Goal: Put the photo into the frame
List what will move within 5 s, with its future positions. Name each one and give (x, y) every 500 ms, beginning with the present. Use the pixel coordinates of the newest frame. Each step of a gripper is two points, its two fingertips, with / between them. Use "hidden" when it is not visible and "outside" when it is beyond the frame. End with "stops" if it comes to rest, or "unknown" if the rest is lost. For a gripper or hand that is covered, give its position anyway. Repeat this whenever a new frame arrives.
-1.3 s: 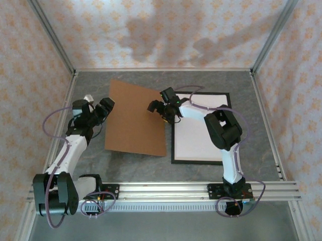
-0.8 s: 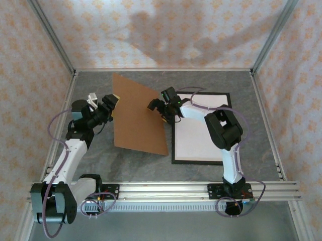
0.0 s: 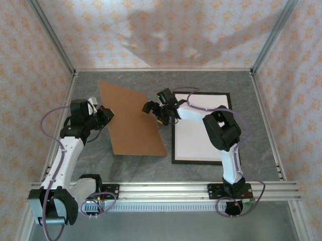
brown backing board: (132, 120) (132, 111) (132, 102) (133, 93) (143, 103) (165, 116) (174, 119) (176, 120) (177, 122) stops
black picture frame with photo: (203, 127) (203, 127) (203, 127) (203, 127) (179, 127) (173, 127) (173, 126) (175, 125) stops
robot's left gripper: (113, 113)/(113, 113) (110, 104)/(110, 103) (110, 93)/(110, 92) (110, 93)/(110, 92) (119, 98)/(119, 97) (147, 110)/(147, 109) (156, 110)/(156, 110) (157, 111)/(157, 111) (156, 118)/(161, 115) (154, 121)/(164, 117) (151, 122)/(162, 120)
robot's right gripper: (144, 112)/(157, 120) (202, 85)/(217, 95) (227, 105)/(240, 116) (222, 113)/(234, 124) (199, 113)/(210, 123) (211, 104)/(224, 114) (213, 104)/(227, 114) (212, 105)/(225, 114) (211, 106)/(224, 115) (209, 109)/(222, 117) (209, 109)/(222, 118)

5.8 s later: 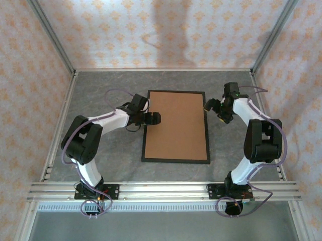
brown backing board: (176, 125) (176, 125) (177, 126) (177, 127) (177, 127) (175, 129) (169, 134) (166, 135) stops
black picture frame with photo: (176, 125) (176, 125) (177, 126) (177, 127) (177, 127) (175, 129) (169, 134) (166, 135) stops
robot's left gripper: (146, 121)/(159, 120) (142, 119)/(154, 118) (145, 128)/(156, 125) (142, 126)/(154, 123) (143, 124)/(153, 122) (145, 125)/(148, 125) (134, 136)/(137, 136) (133, 134)/(136, 134) stops
robot's right gripper: (207, 110)/(220, 119) (199, 112)/(212, 120) (195, 116)/(208, 124) (195, 118)/(208, 126) (195, 119)/(208, 126) (195, 119)/(207, 126) (191, 126)/(205, 131) (193, 108)/(202, 110) (193, 110)/(199, 111) stops

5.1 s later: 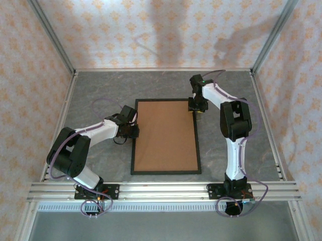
robot's right gripper: (191, 112)/(197, 112) (190, 112)/(197, 112) (190, 111)/(199, 111) (197, 132)/(204, 132) (196, 123)/(202, 124) (195, 124)/(200, 125) (196, 126)/(201, 127) (194, 128)/(199, 129) (192, 128)/(197, 129) (193, 125)/(199, 126) (195, 127)/(200, 128)

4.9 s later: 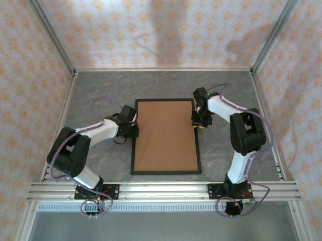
robot's right gripper: (195, 126)/(200, 127) (194, 127)/(198, 128) (193, 127)/(198, 128) (192, 128)/(198, 128) (192, 127)/(199, 128) (198, 137)/(206, 137) (198, 149)/(203, 149) (195, 149)/(201, 149) (194, 149)/(201, 149) (193, 150)/(200, 149) (191, 133)/(201, 133)

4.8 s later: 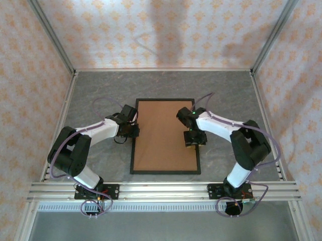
robot's left gripper: (134, 133)/(136, 133) (134, 133)/(137, 133) (134, 133)/(137, 133) (130, 128)/(138, 128) (130, 116)/(134, 116) (132, 118)/(136, 118) (134, 118)/(139, 117) (136, 117)/(142, 117) (133, 112)/(142, 112) (133, 112)/(139, 111) (132, 111)/(139, 110)
robot's right gripper: (191, 145)/(200, 145) (193, 126)/(201, 127) (194, 122)/(197, 122) stops

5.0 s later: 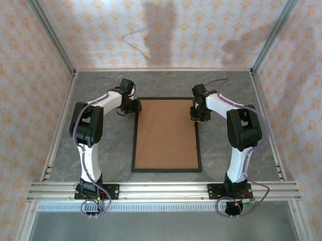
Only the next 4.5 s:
robot's left gripper: (132, 111)/(139, 110) (131, 110)/(138, 109) (130, 109)/(136, 108) (132, 110)/(138, 109) (134, 109)/(140, 109) (135, 109)/(142, 109) (137, 110)/(146, 109) (127, 118)/(135, 117) (131, 127)/(136, 126) (134, 128)/(139, 128)

